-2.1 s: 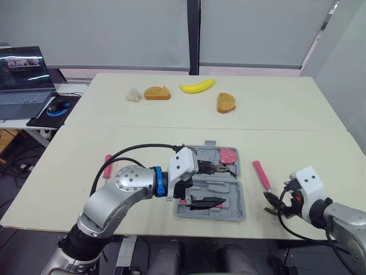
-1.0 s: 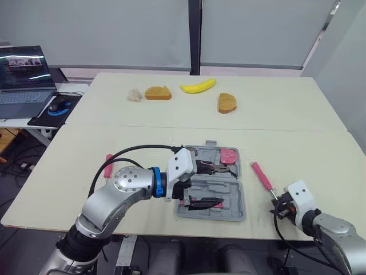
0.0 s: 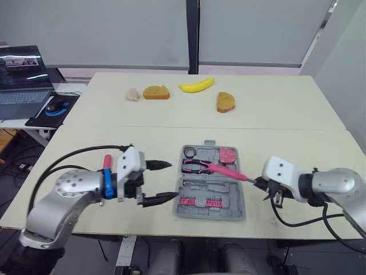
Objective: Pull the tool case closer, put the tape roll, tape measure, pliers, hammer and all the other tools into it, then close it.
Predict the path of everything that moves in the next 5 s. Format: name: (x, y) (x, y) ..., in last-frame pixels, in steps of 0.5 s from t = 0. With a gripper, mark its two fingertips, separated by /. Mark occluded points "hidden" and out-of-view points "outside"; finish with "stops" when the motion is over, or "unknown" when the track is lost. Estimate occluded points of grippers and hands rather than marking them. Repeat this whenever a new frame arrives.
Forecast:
pink-handled hammer: (241, 178) (215, 191) (210, 191) (209, 192) (206, 193) stops
left gripper: (173, 165)/(180, 194) (162, 166)/(166, 198) (159, 175)/(156, 209) (159, 179)/(154, 212) (158, 181)/(153, 214) (158, 181)/(153, 215) (158, 180)/(153, 214) (160, 178)/(155, 212) (155, 176)/(151, 209) (132, 166)/(134, 195) (108, 156)/(116, 180)
right gripper: (255, 179)/(253, 184) (229, 190)/(229, 194) (222, 190)/(222, 194) (220, 190)/(220, 194) (216, 191)/(216, 195) (215, 192)/(215, 196) (213, 189)/(212, 195) (203, 184)/(202, 189) (209, 186)/(208, 190) (237, 173)/(234, 184) (266, 160)/(260, 179)

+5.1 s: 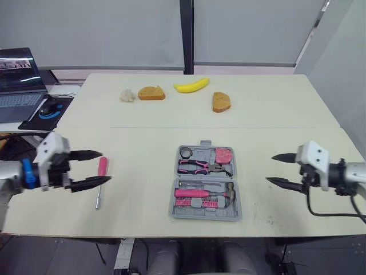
pink-handled screwdriver: (101, 180) (103, 179) (103, 179) (106, 177) (107, 176) (101, 179) (100, 180) (101, 179) (109, 176) (116, 173) (133, 178)
left gripper: (103, 154)/(112, 177) (39, 158)/(55, 175) (48, 164)/(64, 181) (53, 200)/(70, 218) (59, 189)/(75, 210) (84, 164)/(82, 188) (104, 164)/(96, 179) (113, 160)/(102, 175) (106, 171)/(102, 176) (114, 169)/(113, 176) (131, 175)/(134, 181)
right gripper: (272, 158)/(265, 178) (303, 150)/(293, 172) (290, 146)/(280, 170) (235, 124)/(230, 156) (216, 123)/(211, 155) (221, 128)/(213, 159) (225, 130)/(214, 160) (225, 128)/(215, 158) (225, 127)/(215, 156) (225, 128)/(215, 158) (225, 136)/(215, 165)

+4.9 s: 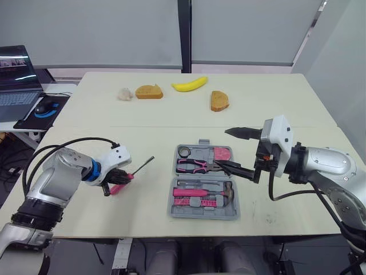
pink-handled screwdriver: (130, 177) (146, 180) (152, 179) (152, 179) (152, 179) (152, 179) (152, 179) (154, 176) (157, 176) (157, 180) (157, 179)
grey tool case: (204, 182) (209, 183) stops
left gripper: (127, 174)/(130, 181) (146, 178)/(149, 182) (154, 177)/(162, 182) (142, 175)/(155, 183) (131, 173)/(149, 184) (134, 174)/(150, 183) (142, 177)/(153, 183) (150, 176)/(158, 180) (152, 176)/(159, 181) (154, 176)/(163, 186) (155, 176)/(162, 183)
right gripper: (224, 132)/(213, 160) (228, 151)/(220, 181) (229, 158)/(222, 188) (224, 156)/(219, 187) (219, 154)/(216, 186) (221, 153)/(217, 184) (224, 151)/(218, 182) (226, 151)/(218, 182) (225, 152)/(218, 182) stops

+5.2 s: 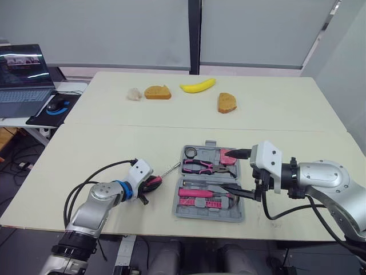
pink-handled screwdriver: (157, 179) (172, 184) (206, 206) (210, 209) (209, 211) stops
left gripper: (156, 176)/(162, 182) (168, 180)/(171, 189) (202, 202)/(203, 210) (208, 205)/(209, 214) (208, 203)/(210, 216) (209, 201)/(211, 219) (203, 199)/(203, 210) (203, 206)/(203, 210) (191, 192)/(192, 195) (178, 175)/(179, 178) (175, 175)/(176, 177)
right gripper: (224, 154)/(218, 184) (233, 161)/(229, 192) (240, 169)/(238, 201) (241, 180)/(240, 213) (242, 179)/(240, 212) (242, 179)/(241, 212) (241, 177)/(240, 209) (242, 176)/(240, 207) (251, 170)/(247, 197) (257, 167)/(253, 186) (246, 181)/(245, 183)

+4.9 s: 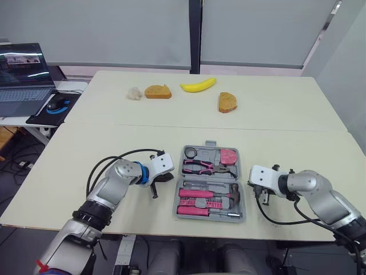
pink-handled hammer: (209, 194) (208, 194) (210, 203) (211, 207) (212, 210) (211, 210) (211, 210) (211, 209) stops
pink-handled screwdriver: (208, 212) (206, 212) (210, 222) (210, 226) (210, 230) (210, 230) (210, 230) (210, 230) stops
grey tool case: (210, 183) (209, 183) (212, 191) (212, 194) (212, 197) (212, 197) (212, 197) (211, 197) (210, 196) stops
left gripper: (173, 175)/(174, 178) (183, 174)/(184, 176) (184, 183)/(185, 185) (184, 185)/(185, 188) (185, 188)/(185, 190) (175, 188)/(176, 191) (200, 218)/(200, 221) (206, 218)/(206, 221) stops
right gripper: (248, 182)/(248, 184) (236, 178)/(235, 180) (238, 184)/(238, 186) (240, 187)/(239, 189) (241, 190)/(240, 192) (254, 177)/(254, 179) (240, 167)/(241, 168) (234, 163)/(235, 165) (227, 159)/(227, 160) (221, 152)/(221, 155) (226, 153)/(227, 156)

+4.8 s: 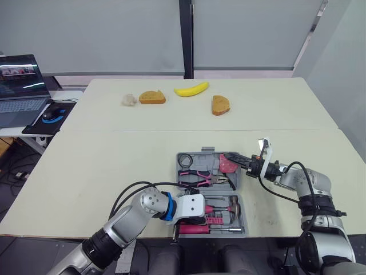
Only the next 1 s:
grey tool case: (209, 194) (209, 196) (210, 204)
left gripper: (206, 219)/(206, 222) (206, 219)/(206, 222) (160, 213)/(161, 216)
right gripper: (224, 154)/(225, 156) (228, 152)/(229, 155) (236, 166)/(234, 170)

